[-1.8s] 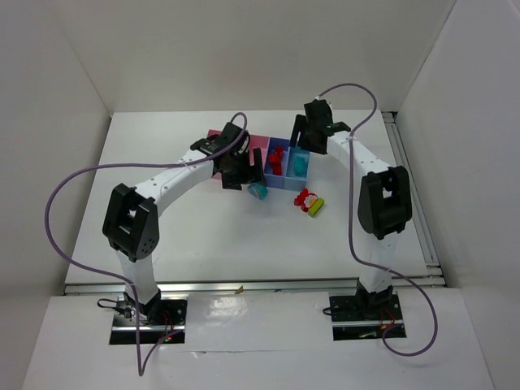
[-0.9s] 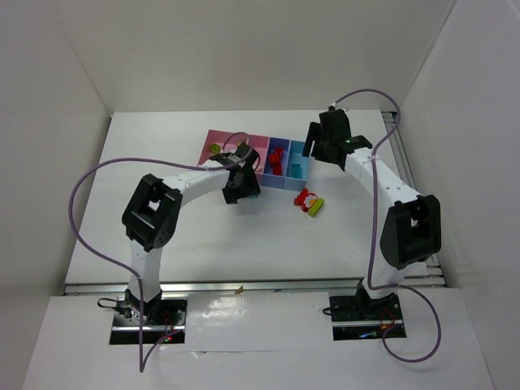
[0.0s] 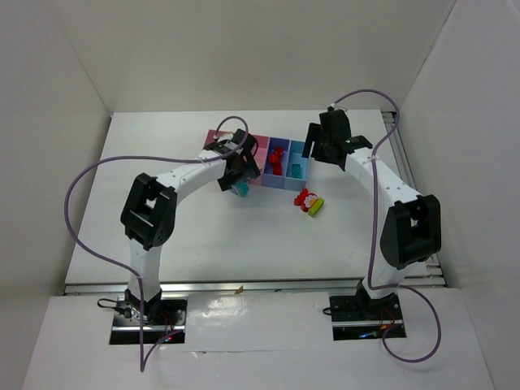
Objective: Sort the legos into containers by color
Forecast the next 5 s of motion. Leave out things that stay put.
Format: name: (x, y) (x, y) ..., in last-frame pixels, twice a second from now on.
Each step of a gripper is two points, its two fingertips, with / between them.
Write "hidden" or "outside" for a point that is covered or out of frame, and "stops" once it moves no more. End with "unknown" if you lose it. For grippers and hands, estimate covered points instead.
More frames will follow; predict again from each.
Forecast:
rounded teal lego: (238, 188) (234, 195) (233, 193) (235, 191) (249, 178) (258, 174) (259, 175) (254, 175) (252, 166) (260, 157) (275, 156)
small teal lego brick: (243, 191) (235, 199) (233, 198) (236, 196) (254, 178) (265, 171) (266, 170) (286, 167) (302, 156) (303, 153) (298, 163)
robot's left gripper: (231, 187)/(252, 177) (222, 202)/(239, 195) (221, 194)/(241, 189) (229, 192)/(238, 190) (245, 173)/(251, 172) (258, 175)/(259, 174) (260, 176)/(260, 175) (257, 173)/(257, 173) (248, 174)/(251, 172) (258, 159)/(264, 157) (270, 156)/(277, 154)
robot's right gripper: (307, 153)/(327, 157) (307, 157)/(327, 161) (307, 157)/(326, 161) (307, 159)/(327, 163) (289, 162)/(306, 163) (274, 168)/(281, 163) (267, 173)/(269, 171) (277, 167)/(280, 167) (300, 149)/(308, 151) (301, 150)/(311, 153) (311, 151)/(327, 156)

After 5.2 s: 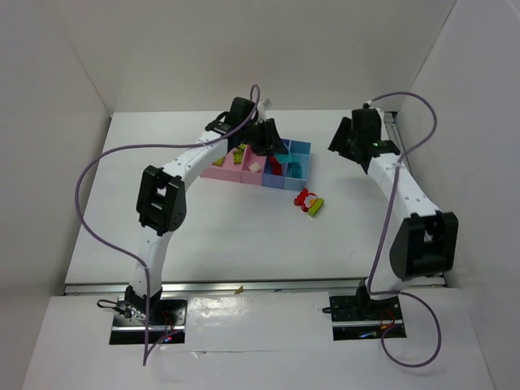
rounded teal lego: (282, 155) (299, 162) (300, 158) (299, 157) stops
lime green lego brick: (316, 207) (316, 207) (316, 207) (315, 207) (306, 207) hidden (295, 211) stops
red rounded lego with flower print: (310, 202) (310, 202) (310, 202) (308, 202) (297, 203) (286, 206) stops
red lego brick: (301, 197) (301, 197) (301, 197) (300, 197) (289, 198) (279, 202) stops
robot's left gripper: (280, 155)/(287, 153) (289, 158)/(306, 152) (280, 150)/(296, 147) (255, 156)/(270, 153) (256, 157)/(270, 154) (254, 167)/(268, 165) (258, 200)/(273, 200) (267, 202)/(283, 205) (271, 200)/(283, 202) (257, 214)/(268, 215) (249, 210)/(261, 211)
robot's right gripper: (332, 146)/(348, 153) (344, 169)/(362, 179) (306, 204)/(325, 209) (305, 200)/(323, 204) (298, 205)/(309, 206) (284, 221)/(295, 219) (291, 207)/(309, 209) (317, 206)/(327, 210) (303, 210)/(317, 217) (296, 209)/(312, 216) (294, 192)/(311, 199)

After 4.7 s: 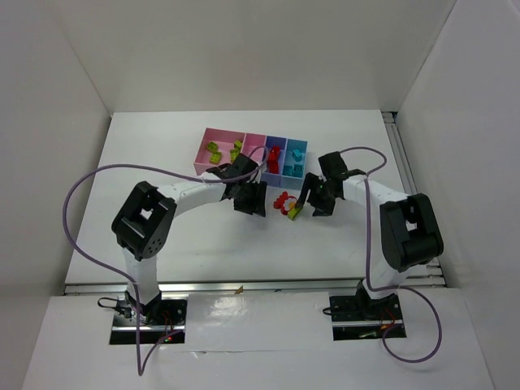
lime green lego brick: (296, 210) (290, 213) (287, 215) (286, 216) (286, 216) hidden hidden hidden hidden hidden hidden
red rounded lego with flower print: (289, 206) (287, 206) (285, 207) (284, 207) hidden hidden (275, 202) (275, 201) (259, 194) (223, 180) (188, 166)
red lego brick: (281, 200) (281, 199) hidden hidden hidden (271, 194) (268, 197) hidden hidden hidden (178, 158)
robot's left gripper: (252, 213)/(264, 215) (244, 206)/(256, 207) (240, 203)/(252, 203) (240, 203)/(252, 203) (235, 202)/(254, 202) (250, 200)/(262, 197) (260, 201)/(268, 196) (269, 200)/(273, 195) (267, 194)/(270, 191) (218, 167)/(223, 164) (176, 168)/(183, 163)
robot's right gripper: (296, 206)/(313, 214) (286, 196)/(304, 200) (278, 217)/(300, 214) (277, 218)/(298, 214) (281, 216)/(299, 211) (276, 209)/(294, 203) (272, 213)/(290, 206) (271, 211)/(289, 204) (270, 208)/(289, 201) (270, 201)/(289, 194) (226, 158)/(244, 152)

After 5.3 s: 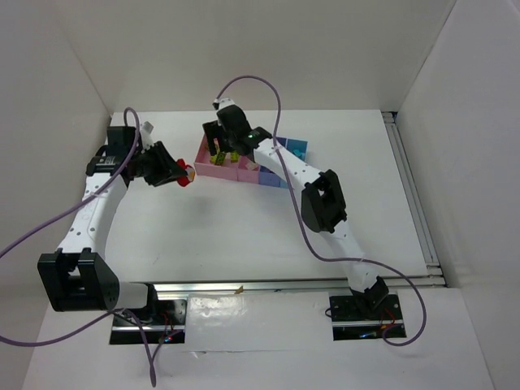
red rounded lego with flower print: (187, 175) (203, 172) (220, 169) (226, 166) (226, 167) (227, 173) (239, 167) (273, 136) (277, 147) (275, 151) (275, 151)
red lego brick: (180, 167) (196, 163) (215, 159) (221, 154) (223, 155) (226, 158) (221, 152) (220, 153) (246, 152) (255, 152) (270, 152)
robot's left gripper: (177, 177)/(185, 173) (196, 173)/(201, 170) (213, 168)/(215, 165) (221, 165)/(222, 163) (220, 164)/(222, 162) (224, 163)/(225, 161) (202, 152)/(205, 149) (212, 159)/(218, 156) (238, 157)/(245, 155) (247, 155)/(253, 154) (266, 153)/(272, 152)
robot's right gripper: (211, 147)/(232, 141) (236, 150)/(253, 147) (231, 161)/(239, 157) (227, 163)/(230, 162) (228, 166)/(229, 166) (230, 171)/(231, 171) (238, 170)/(243, 170) (272, 135)/(281, 136) (274, 140)/(283, 141) (273, 142)/(289, 144) (325, 151)/(347, 159)

